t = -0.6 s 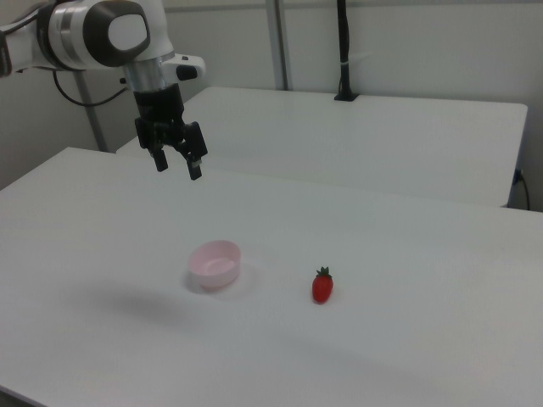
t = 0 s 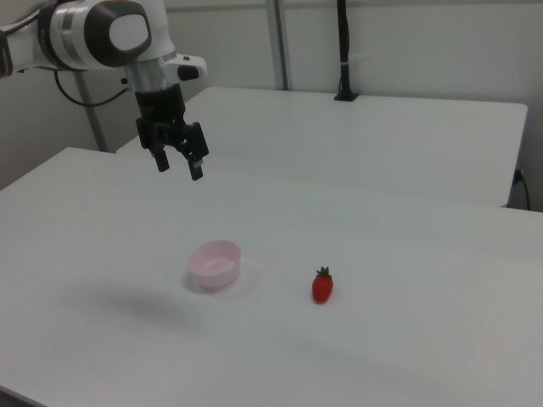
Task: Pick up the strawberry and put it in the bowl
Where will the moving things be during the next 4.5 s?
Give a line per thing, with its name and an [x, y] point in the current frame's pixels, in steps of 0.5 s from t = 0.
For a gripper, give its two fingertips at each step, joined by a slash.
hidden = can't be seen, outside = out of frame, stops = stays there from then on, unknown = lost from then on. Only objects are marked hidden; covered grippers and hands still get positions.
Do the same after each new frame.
red strawberry: [322, 286] [322, 286] [322, 286] [322, 286] [322, 286] [317, 285] [289, 274] [244, 255] [216, 250] [222, 269]
gripper: [198, 178]/[168, 171] [201, 177]/[170, 170] [247, 191]/[213, 184] [312, 239]/[273, 231] [335, 279]/[301, 270] [333, 290]/[307, 284] [322, 280]/[305, 277] [253, 241]/[236, 239] [224, 253]/[211, 249] [231, 254]/[205, 244]

